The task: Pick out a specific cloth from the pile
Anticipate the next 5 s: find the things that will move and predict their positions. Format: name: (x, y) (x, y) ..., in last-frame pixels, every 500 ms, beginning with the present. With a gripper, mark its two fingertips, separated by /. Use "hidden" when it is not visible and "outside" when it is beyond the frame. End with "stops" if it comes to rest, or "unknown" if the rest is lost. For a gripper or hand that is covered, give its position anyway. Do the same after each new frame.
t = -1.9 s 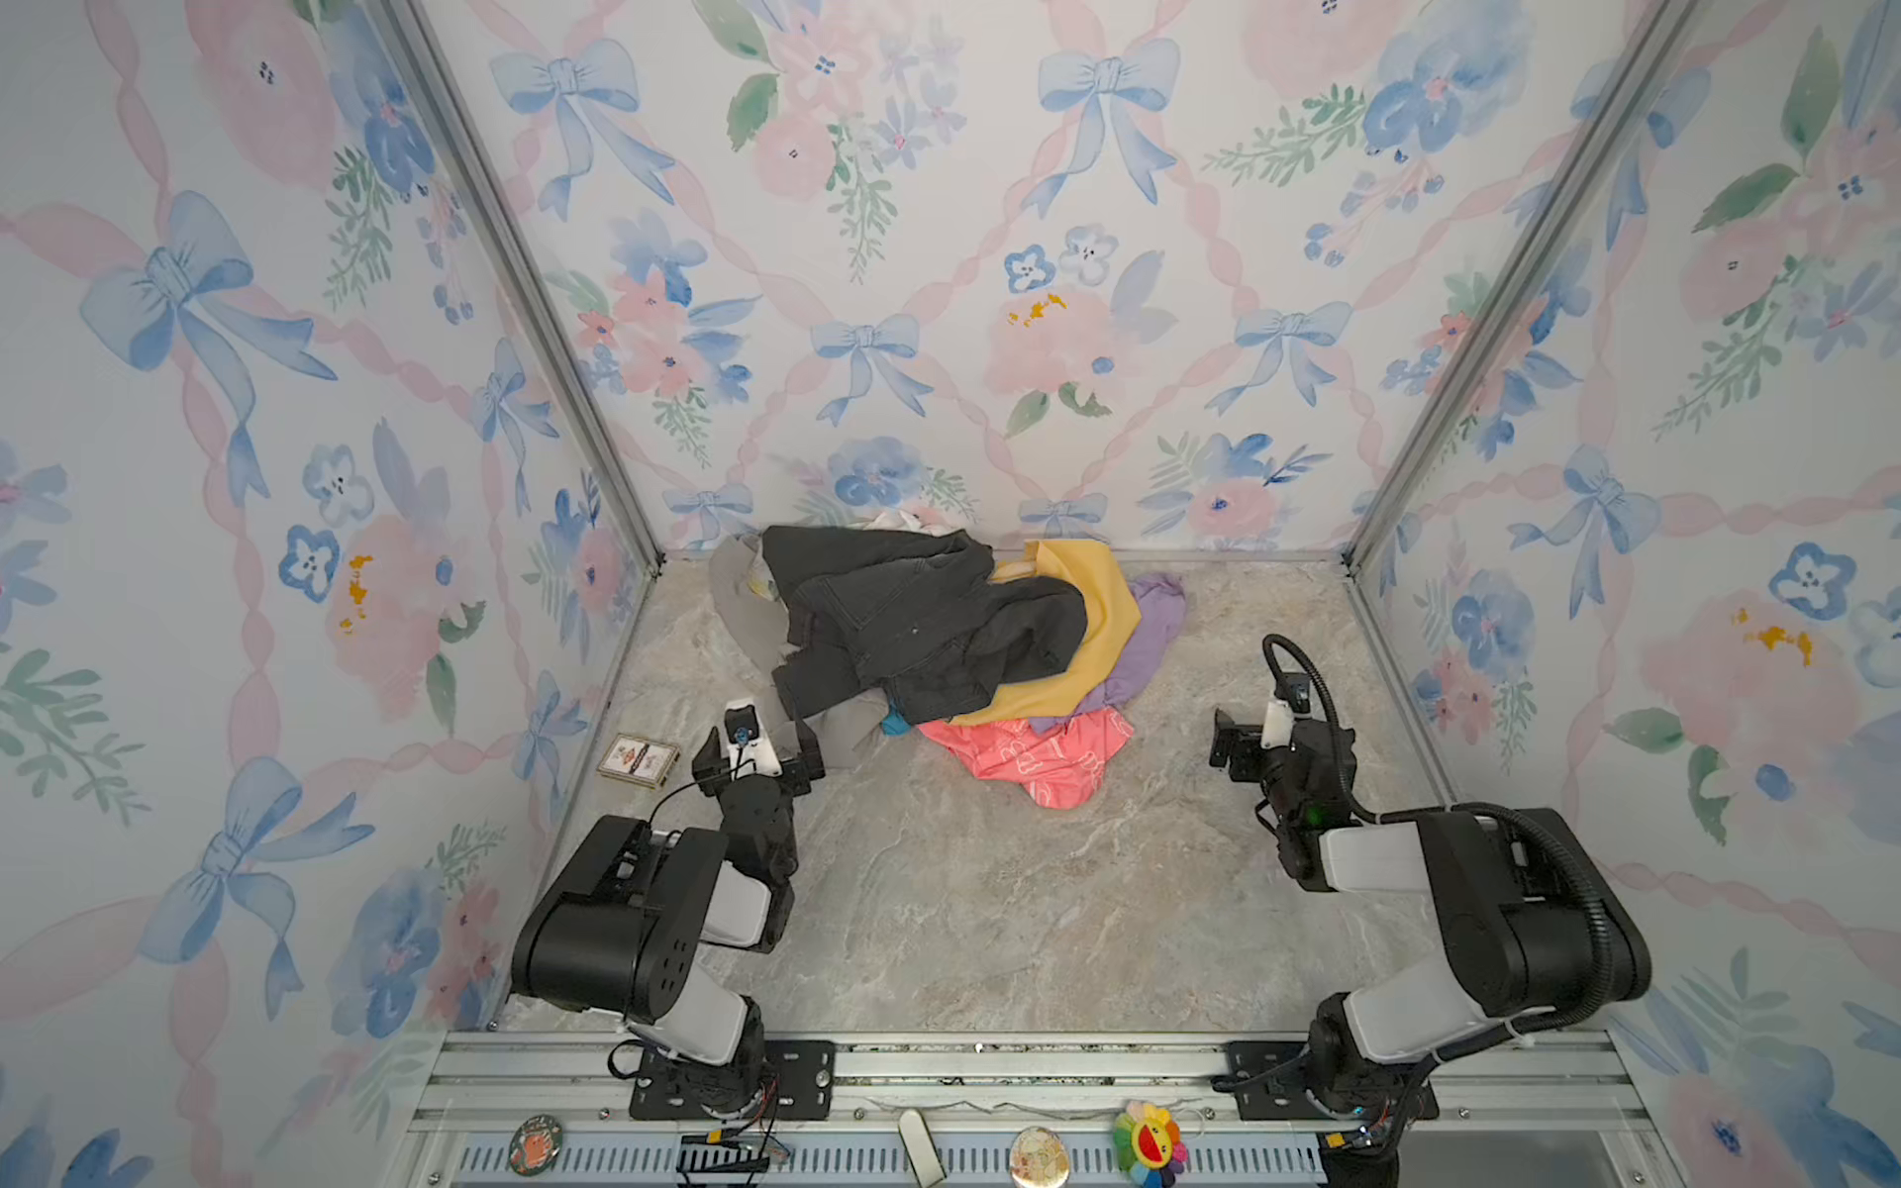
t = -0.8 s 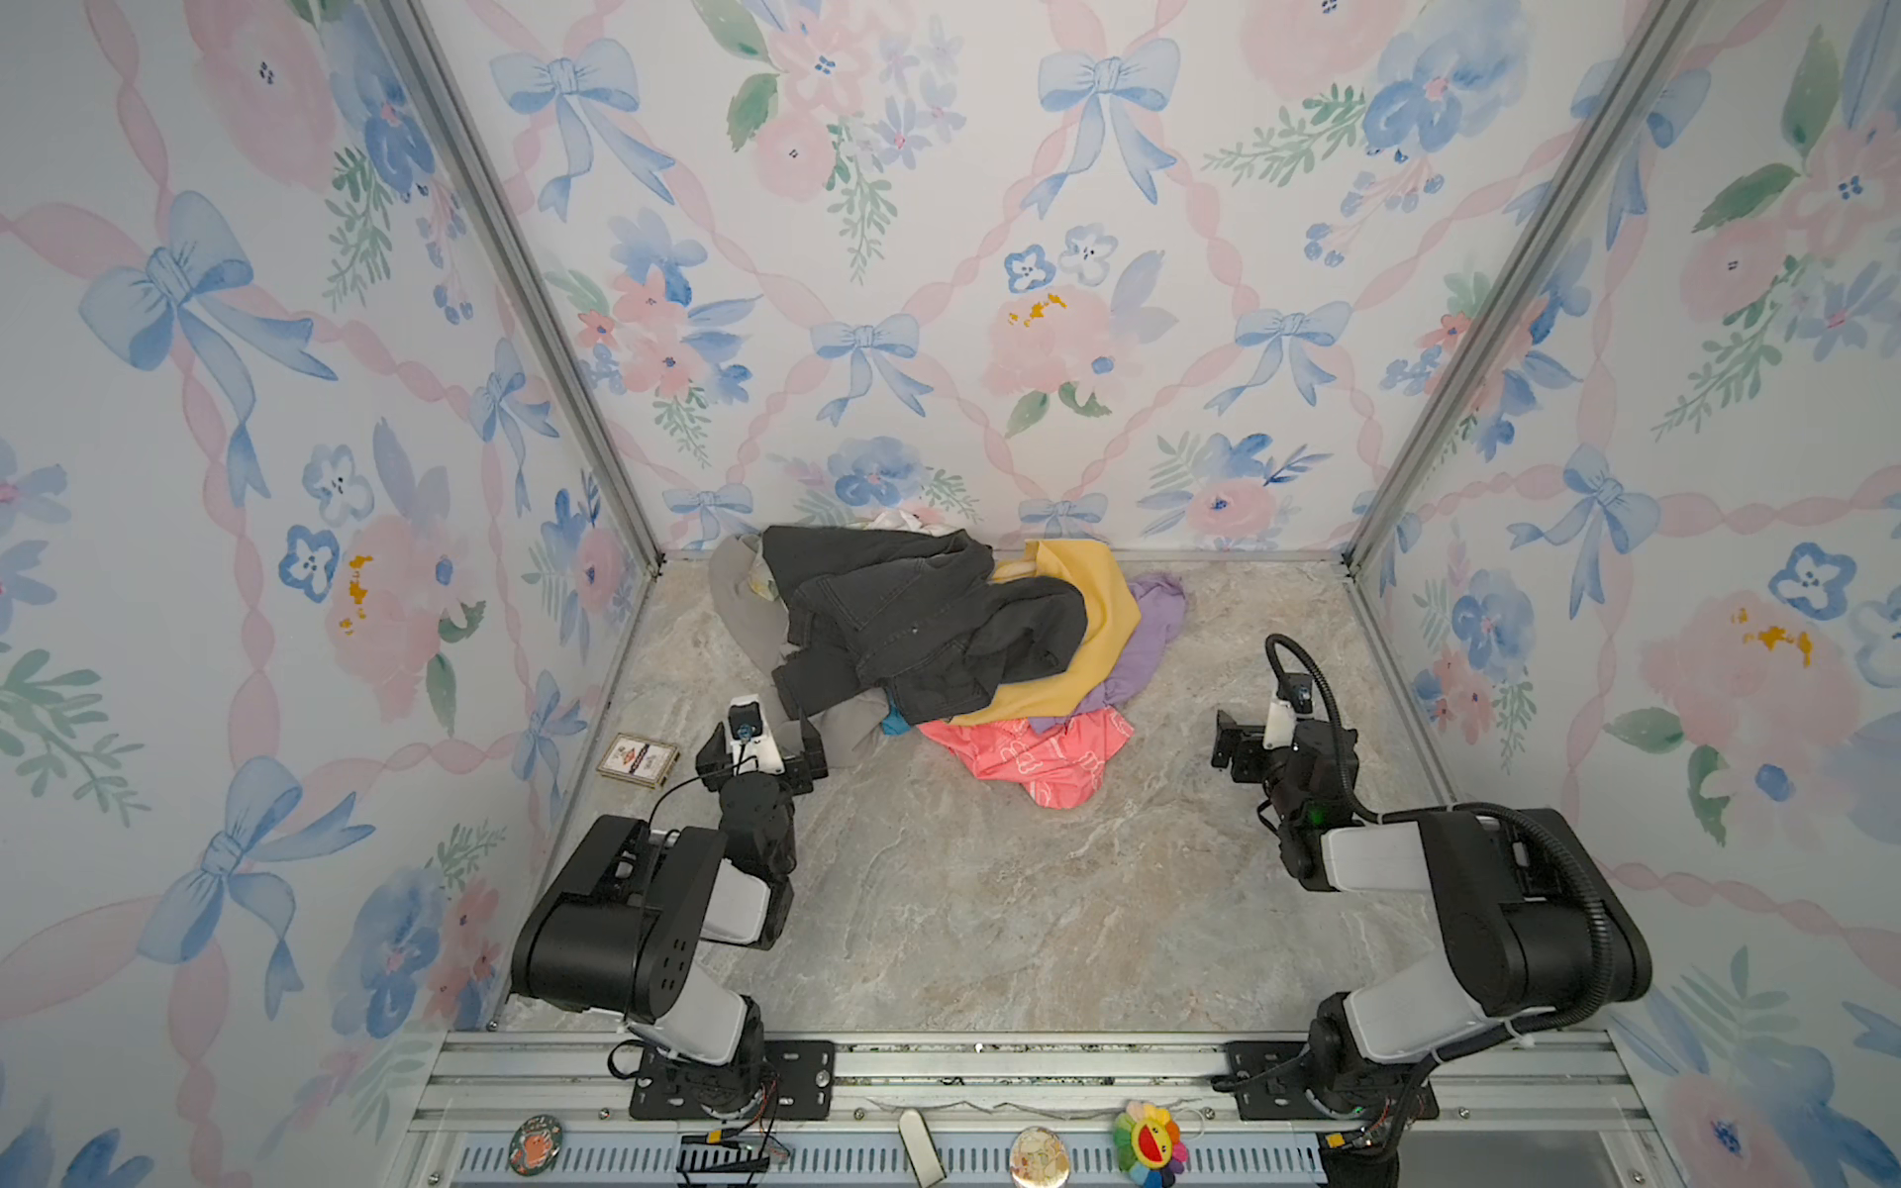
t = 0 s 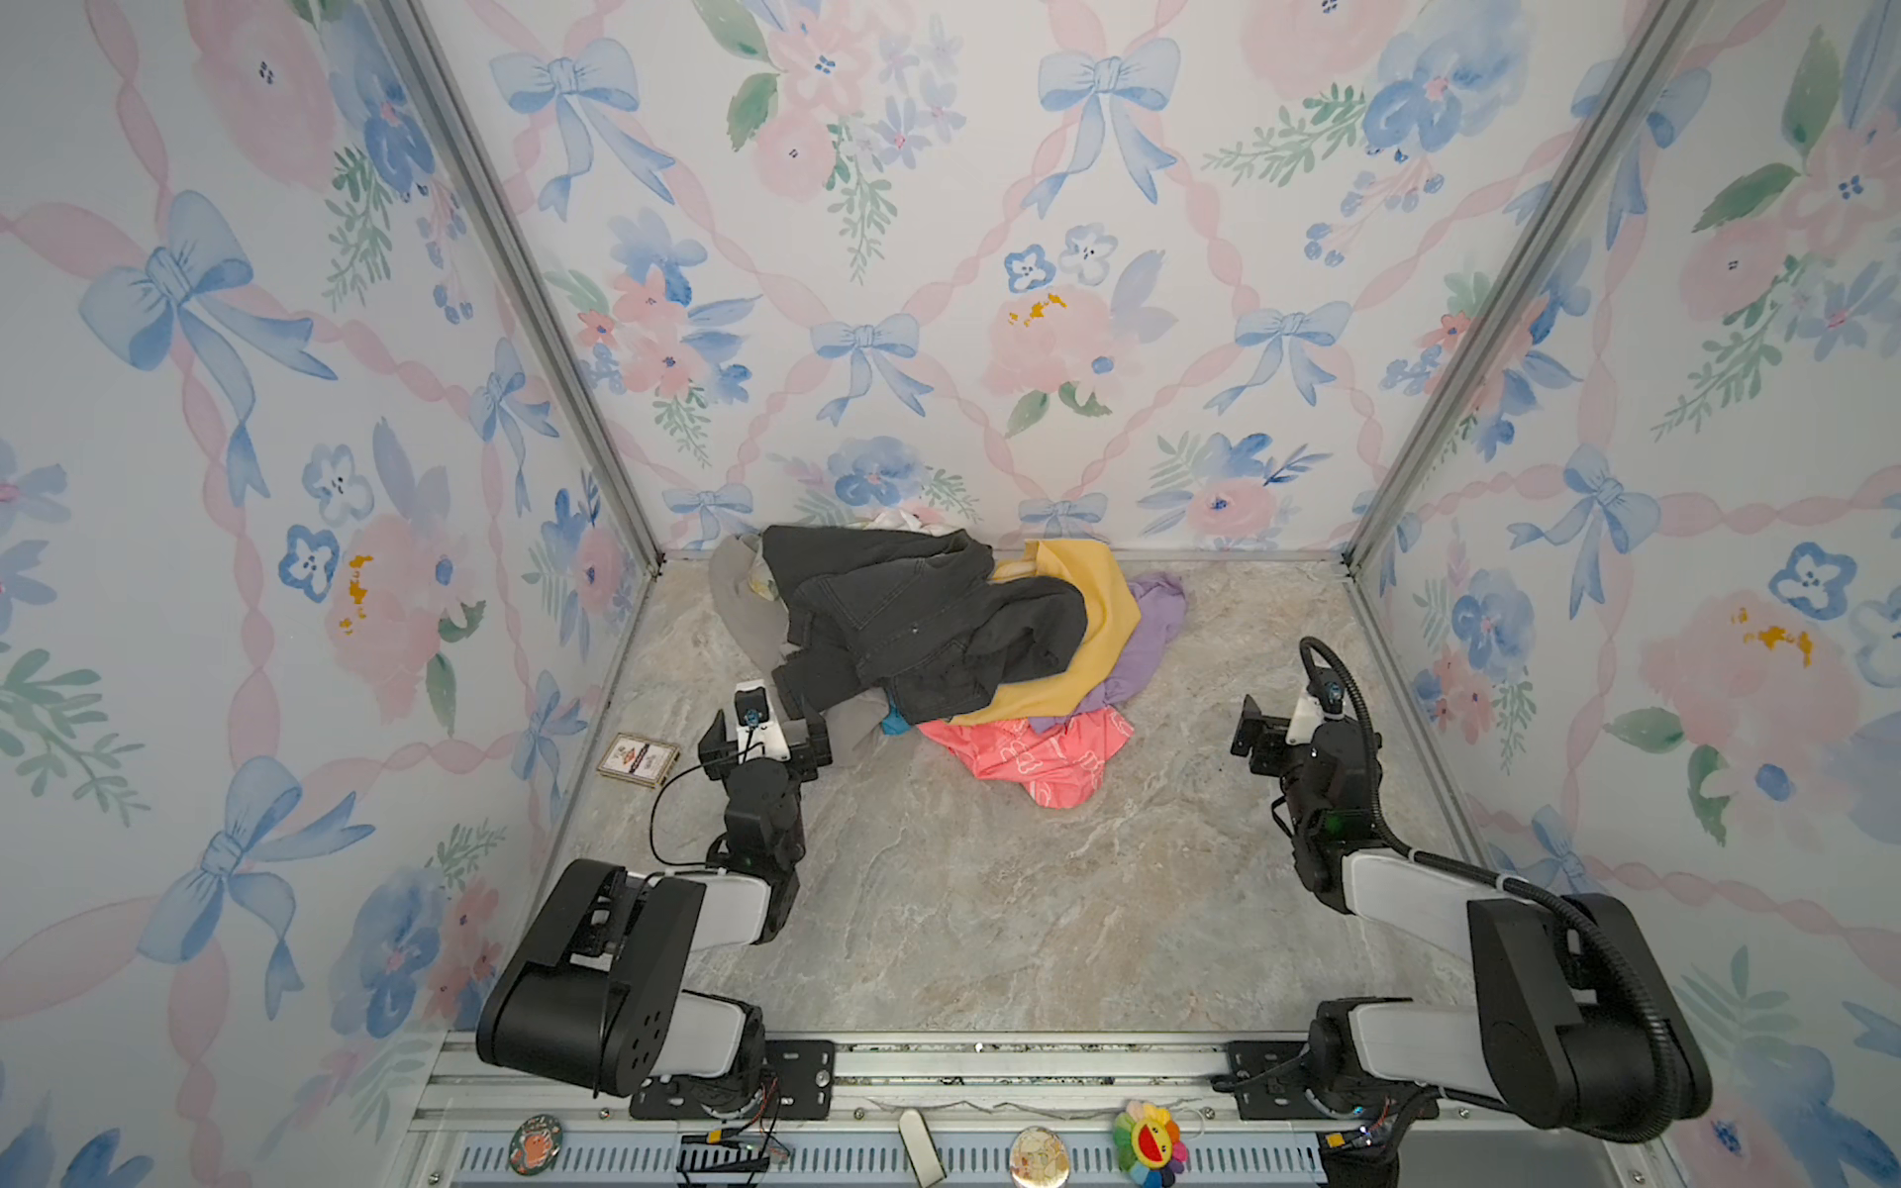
robot's left gripper: (728, 712)/(805, 700) (731, 680)/(809, 667) (766, 638)/(841, 624) (808, 686)/(873, 679) (883, 758)/(937, 753) (850, 671)/(901, 657) (854, 739)/(904, 731) (875, 801)/(922, 794) (890, 782)/(929, 773) (907, 764)/(947, 757) (870, 706)/(911, 699)
robot's right gripper: (1246, 701)/(1322, 710) (1243, 684)/(1325, 695) (1168, 674)/(1249, 669) (1126, 681)/(1205, 668) (1107, 715)/(1182, 699) (1031, 780)/(1103, 746) (976, 784)/(1051, 746) (1056, 729)/(1132, 709) (1087, 726)/(1162, 712) (1073, 749)/(1143, 726) (951, 842)/(1015, 799)

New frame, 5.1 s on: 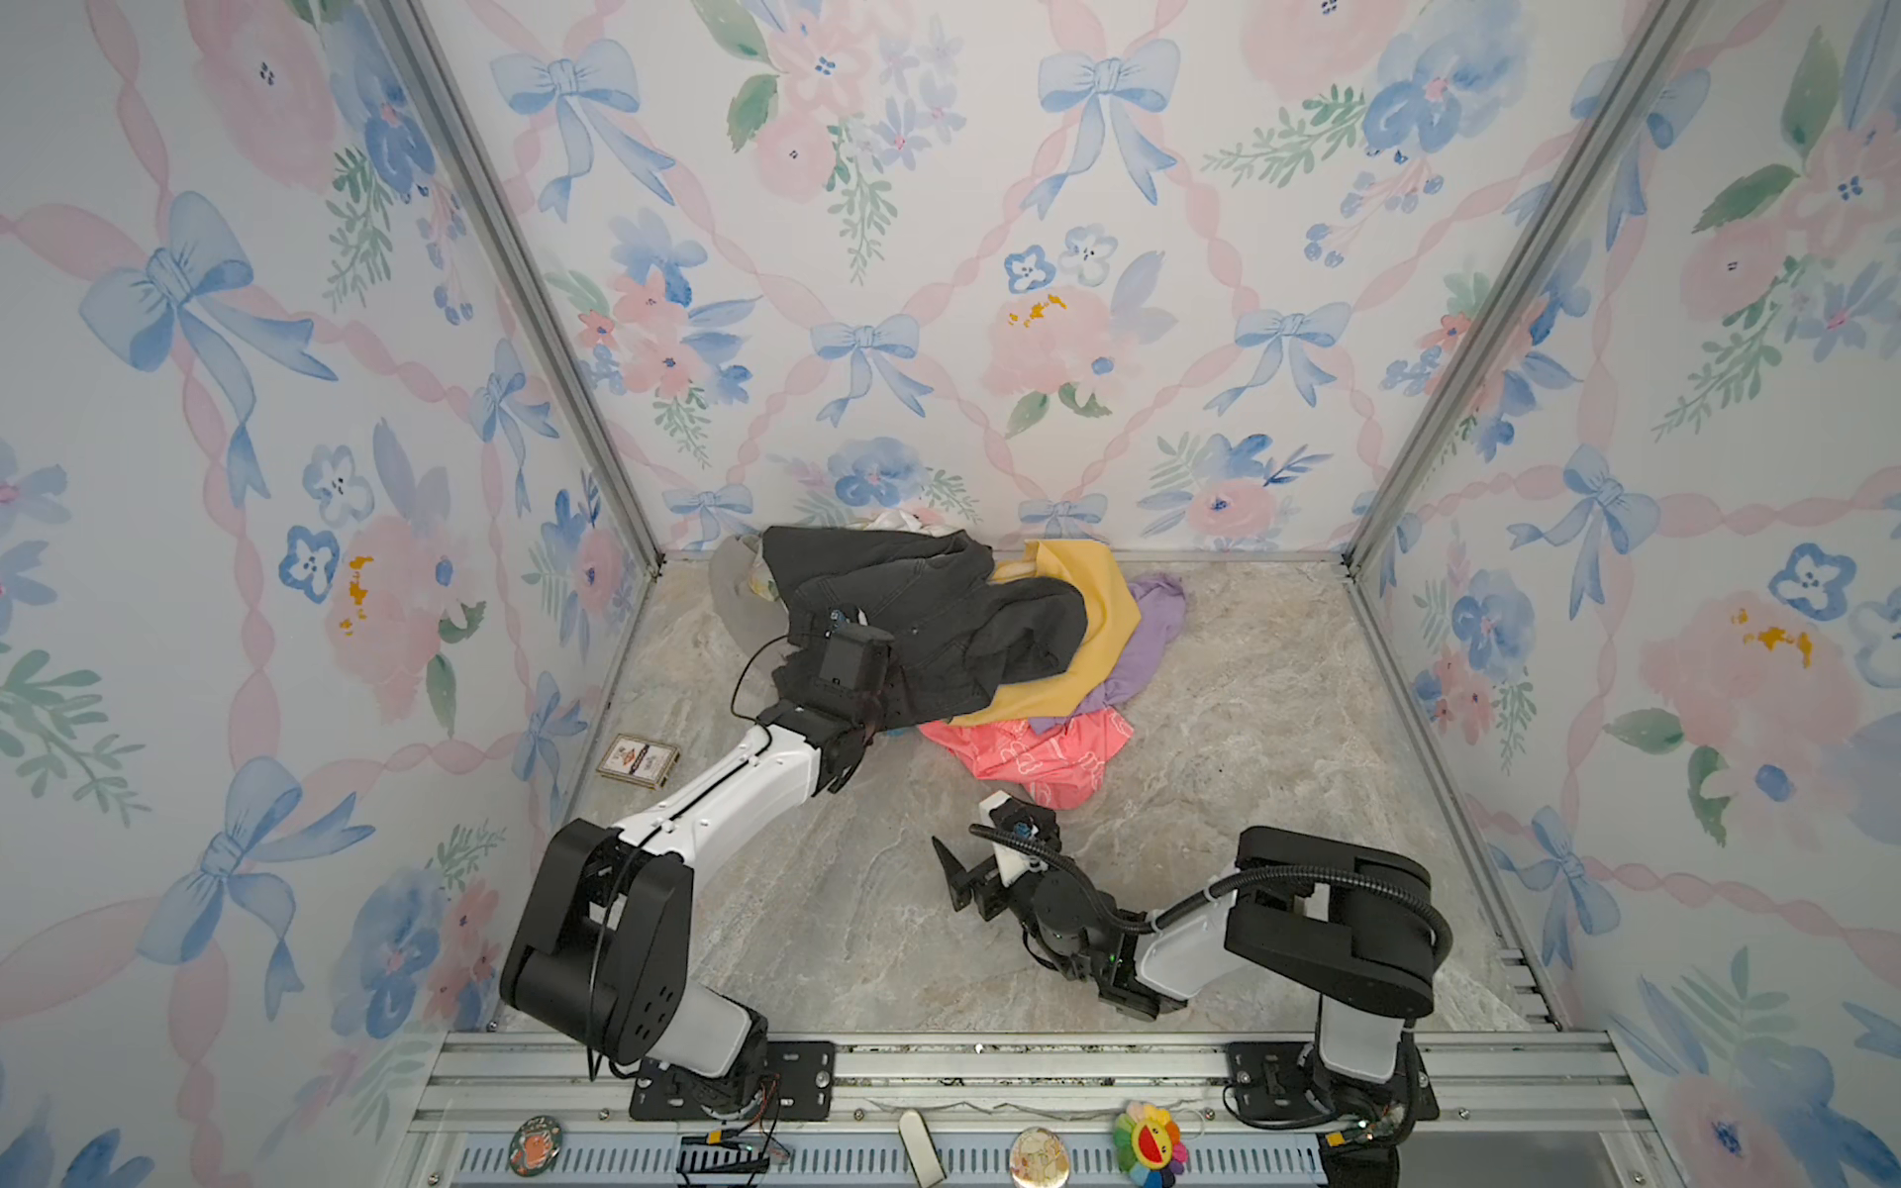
robot's left gripper: (864, 694)/(905, 685) (866, 633)/(906, 626) (847, 623)/(888, 617) (839, 634)/(878, 626) (833, 630)/(871, 622) (833, 631)/(870, 623) (833, 634)/(870, 626) (832, 636)/(869, 628) (830, 635)/(867, 627) (826, 637)/(863, 628) (814, 634)/(850, 625)
robot's right gripper: (935, 840)/(1000, 798) (865, 785)/(931, 758) (872, 762)/(933, 747) (876, 745)/(931, 736) (888, 731)/(940, 728) (881, 724)/(932, 722) (883, 718)/(924, 718) (886, 716)/(911, 717) (912, 727)/(915, 727) (900, 709)/(902, 709) (891, 673)/(893, 673)

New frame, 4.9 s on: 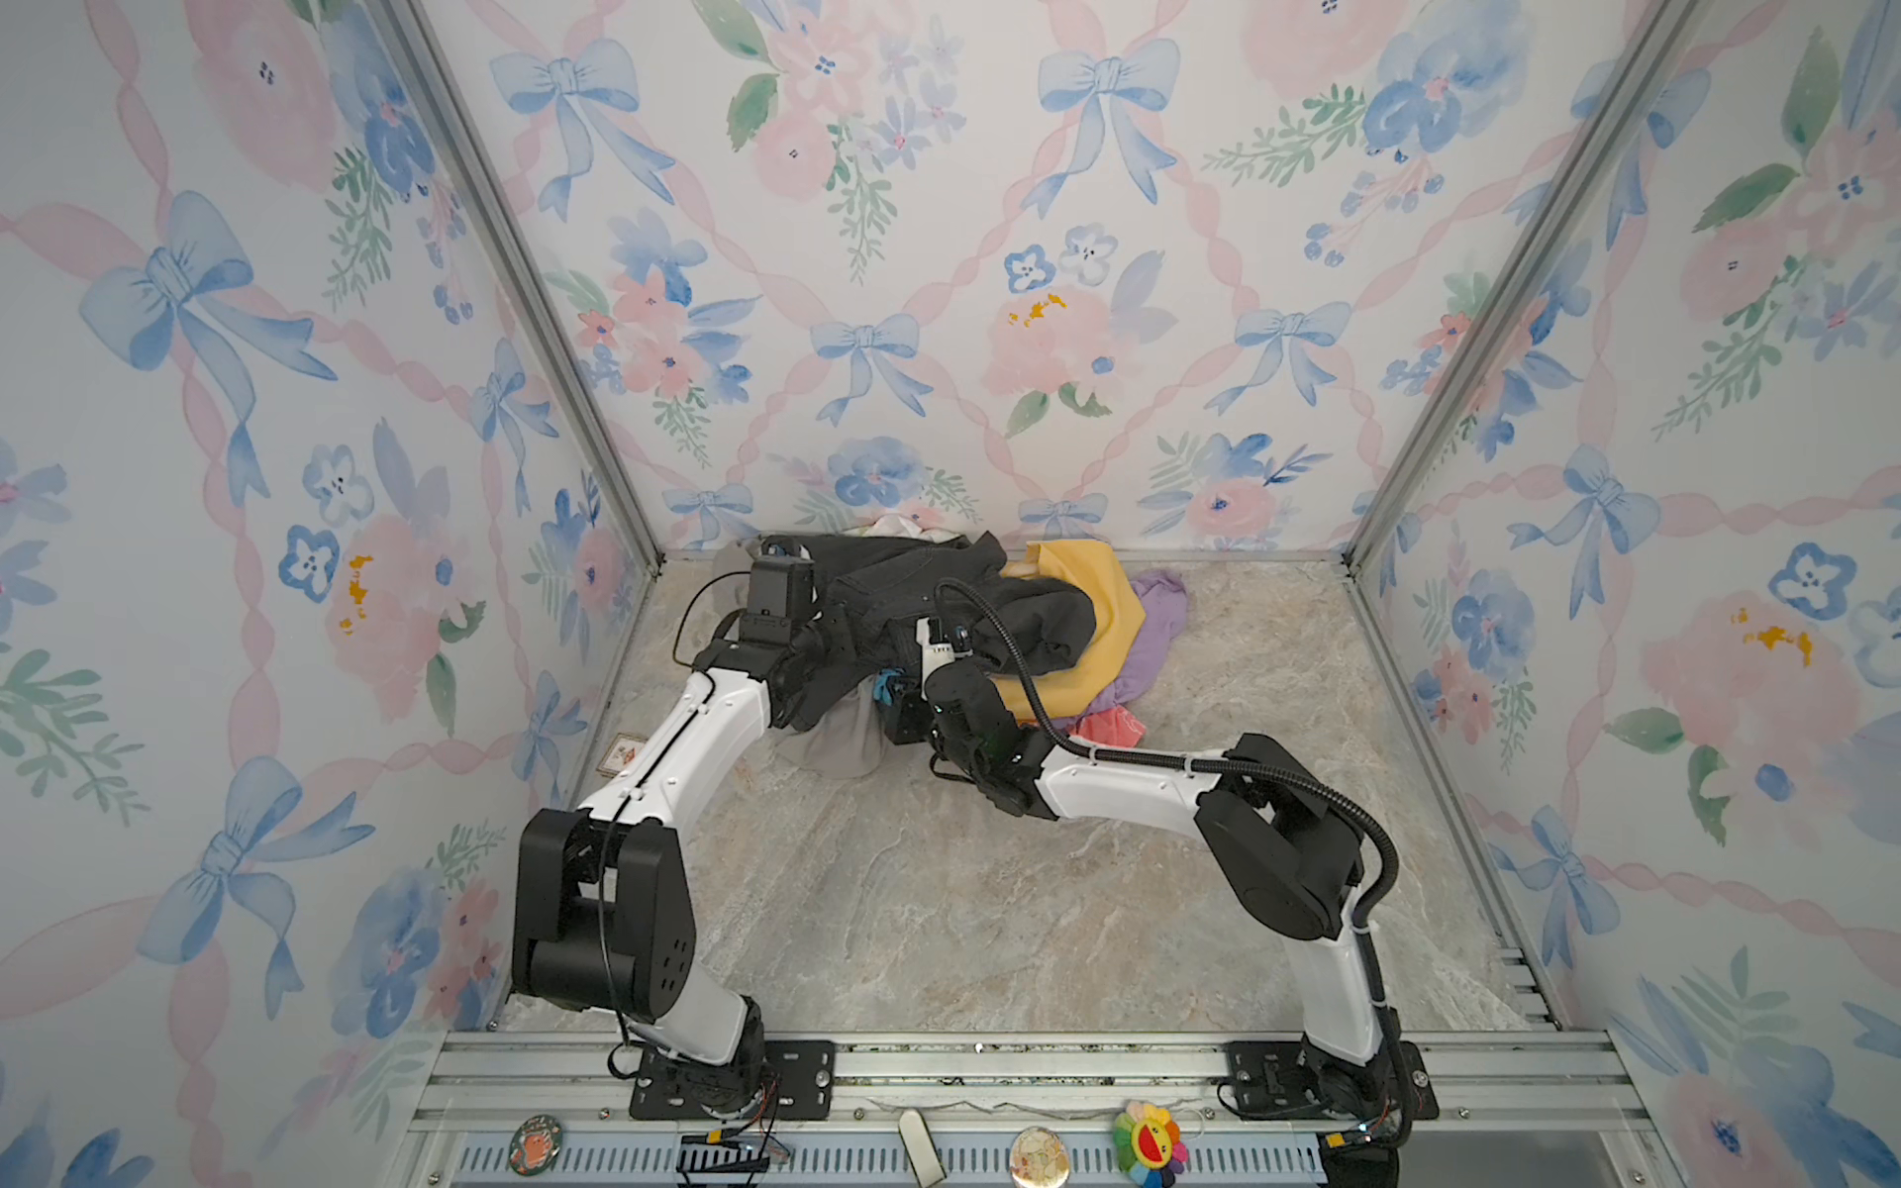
teal cloth: (885, 689) (882, 674) (884, 674) (897, 695) (915, 642) (971, 591) (1206, 499) (1310, 597) (1310, 590) (1307, 590) (1298, 606)
robot's left gripper: (816, 634)/(852, 625) (806, 634)/(842, 624) (802, 636)/(838, 625) (801, 636)/(837, 625) (807, 636)/(843, 626) (875, 634)/(916, 634) (984, 673)/(1026, 689) (1039, 718)/(1076, 749) (1054, 733)/(1092, 767) stops
robot's right gripper: (890, 679)/(893, 679) (886, 651)/(889, 651) (878, 606)/(881, 606) (869, 550)/(872, 549) (904, 478)/(906, 477) (990, 429)/(992, 429) (1265, 335)/(1268, 335) (1381, 420)/(1384, 420) (1393, 431)/(1396, 431) (1369, 434)/(1372, 435) (1365, 474)/(1368, 475)

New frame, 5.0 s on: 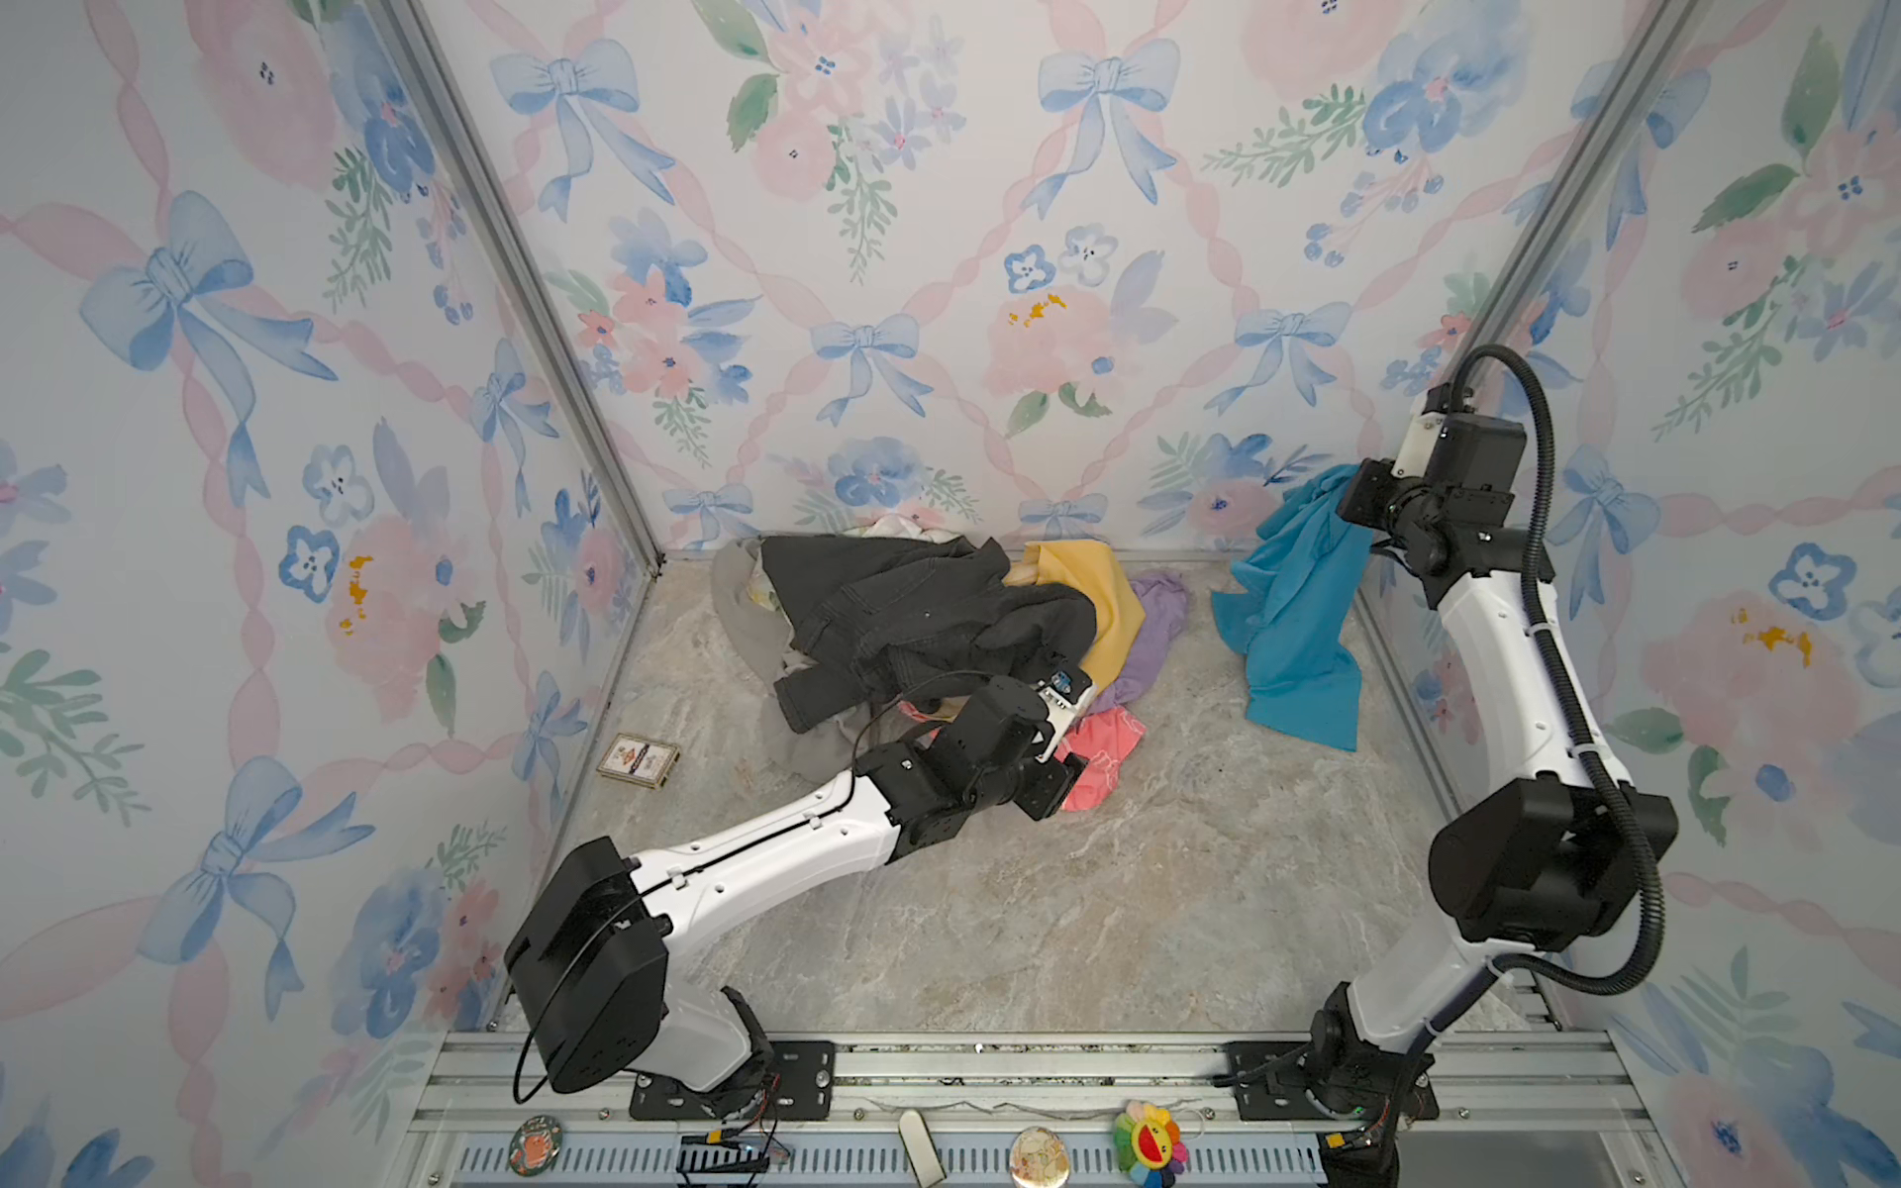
teal cloth: (1298, 606) (1298, 649) (1295, 665) stops
robot's left gripper: (1046, 731)/(1085, 764) (1045, 730)/(1084, 762) (1040, 725)/(1079, 757) (997, 684)/(1040, 709) (922, 634)/(970, 648) (852, 624)/(915, 631) (776, 639)/(855, 636) (725, 713)/(800, 698) (727, 740)/(801, 727) stops
robot's right gripper: (1365, 474)/(1368, 475) (1357, 547)/(1360, 548) (1325, 605)/(1328, 606) (1297, 637)/(1300, 638) (1270, 639)/(1306, 650) (1240, 544)/(1302, 565) (1259, 564)/(1341, 563) (1250, 714)/(1329, 720) (1227, 721)/(1299, 724) stops

